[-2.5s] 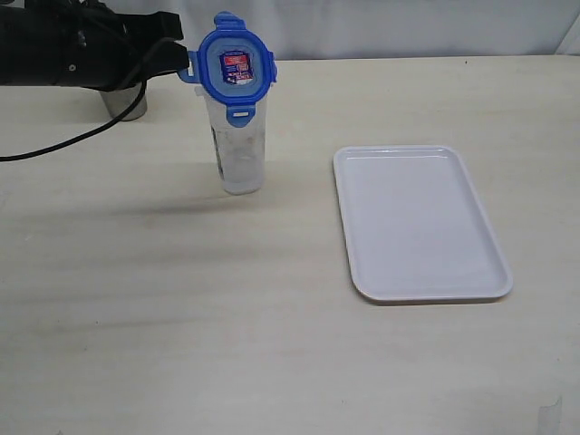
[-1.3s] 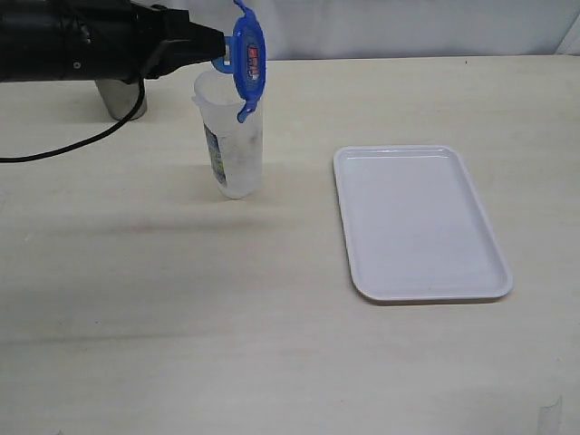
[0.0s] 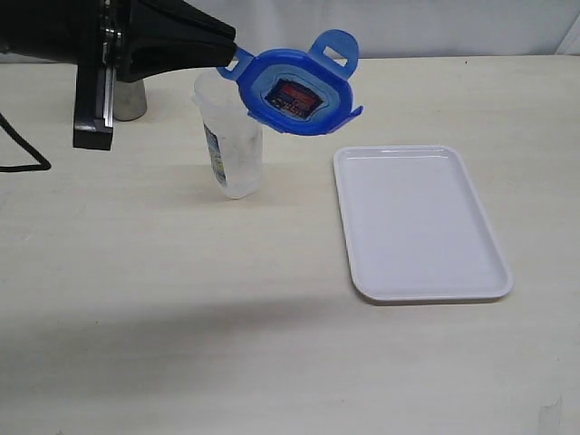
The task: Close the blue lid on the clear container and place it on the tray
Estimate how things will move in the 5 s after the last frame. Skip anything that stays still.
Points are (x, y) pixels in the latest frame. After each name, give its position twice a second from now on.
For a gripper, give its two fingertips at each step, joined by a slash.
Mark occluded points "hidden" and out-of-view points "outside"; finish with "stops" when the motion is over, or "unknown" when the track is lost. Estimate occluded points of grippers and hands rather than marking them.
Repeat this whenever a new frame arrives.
blue lid: (295, 92) (298, 95) (287, 120) (290, 114) (291, 111) hidden hidden hidden hidden (213, 14) (218, 47)
robot's left gripper: (241, 48)/(241, 51) (243, 53)/(243, 56) (237, 77)/(237, 79) (238, 68)/(238, 70) (238, 68)/(238, 70) (239, 55)/(239, 58) (217, 6)/(233, 57) outside outside outside outside
robot's right gripper: outside (529, 22)/(570, 18) (382, 145)/(389, 109) (331, 146)/(343, 105) (325, 167)/(333, 123) (324, 152)/(325, 146) (337, 94)/(340, 90) outside outside (205, 39)/(208, 41) (203, 66)/(206, 68)

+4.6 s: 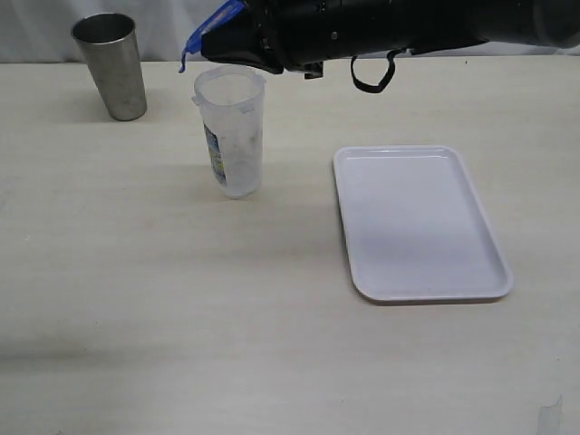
blue lid: (216, 24) (218, 53) (212, 60) (215, 62) (221, 62) (221, 62) (223, 64) stops
robot's right gripper: (202, 48)/(205, 50) (204, 73)/(207, 75) (196, 84)/(199, 86) (206, 91)/(209, 93) (212, 96)/(215, 98) (217, 93)/(220, 95) (217, 94)/(219, 97) (218, 96)/(221, 98) (221, 96)/(224, 99) (216, 84)/(219, 87) (219, 102)/(221, 105)

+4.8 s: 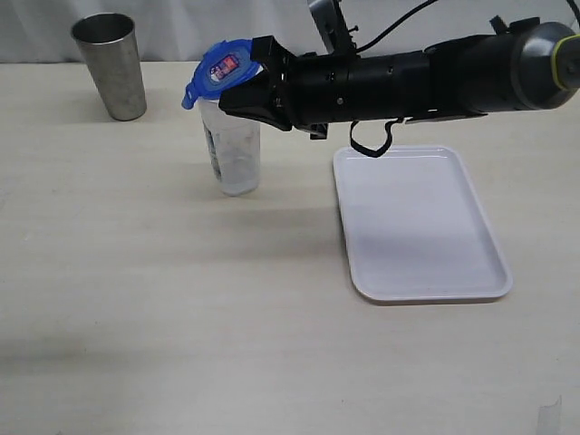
blue lid: (225, 69) (223, 68) (224, 67) (229, 65) (225, 66) (243, 90) (269, 124) (269, 124) (269, 124) (269, 124) (261, 124)
robot's right gripper: (219, 102)/(221, 105) (222, 105)/(225, 108) (220, 107)/(222, 109) (219, 94)/(222, 96) (221, 105)/(223, 107) (217, 90)/(232, 107) (232, 53)/(243, 72) (344, 72)/(371, 82) (306, 106)/(329, 116) (283, 118)/(307, 126) (274, 114)/(295, 124)

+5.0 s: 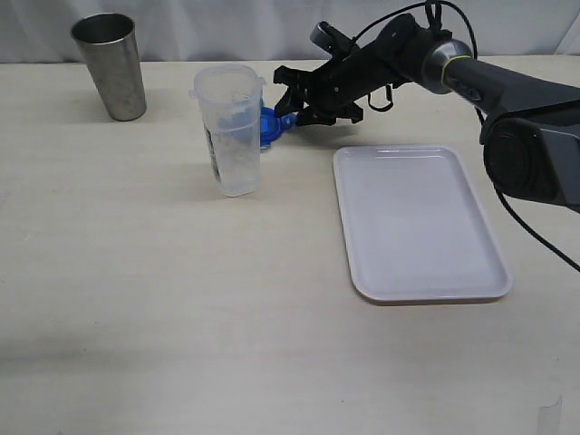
blue lid: (261, 124) (261, 116) (280, 133) (293, 134) (302, 131) (302, 131) (302, 131) (300, 130) (298, 100) (308, 13) (297, 13)
robot's right gripper: (274, 114)/(295, 124) (286, 122)/(290, 123) (302, 118)/(304, 118) (317, 102)/(319, 101) (308, 33)/(315, 31) (323, 114)/(346, 109) (318, 115)/(340, 111) (316, 125)/(330, 122) (308, 104)/(313, 102) outside outside

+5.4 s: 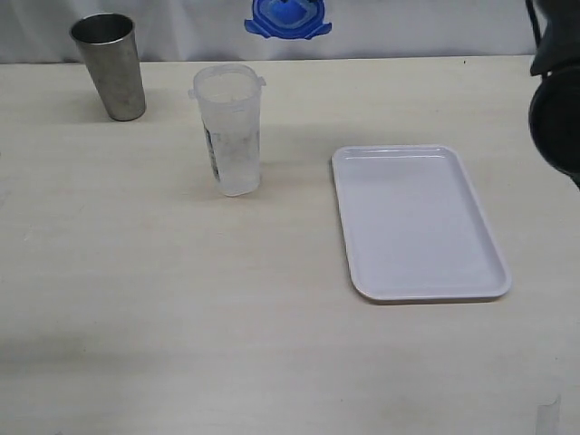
blue lid: (287, 13) (285, 105) (283, 196) (281, 288) (275, 300) (275, 299) (270, 264) (313, 175) (340, 34) (287, 12) (216, 23)
robot's right gripper: outside (389, 51)/(395, 46) (415, 196)/(421, 193) (299, 272)/(305, 267) (287, 261)/(303, 244) (295, 268)/(305, 256) (287, 242)/(289, 239) (324, 148)/(326, 145) outside outside outside

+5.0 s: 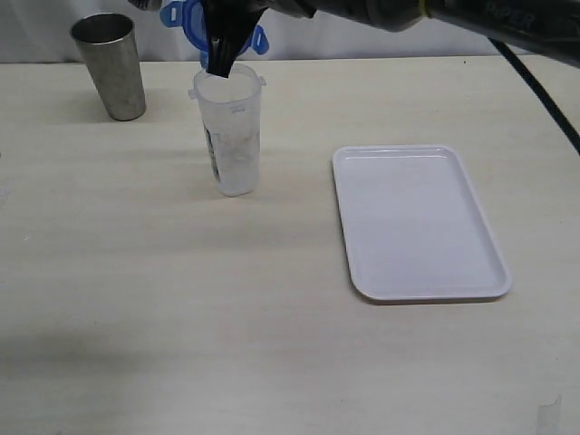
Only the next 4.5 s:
blue lid: (216, 23) (221, 27) (231, 42) (220, 53) (224, 76) (224, 84) stops
robot's right gripper: outside (239, 0)/outside (232, 17)/(232, 12) (215, 44)/(216, 39) (213, 86)/(214, 82) (214, 103)/(214, 98) (221, 102)/(221, 98) (221, 105)/(221, 100) (220, 107)/(221, 98) (209, 136)/(212, 88)

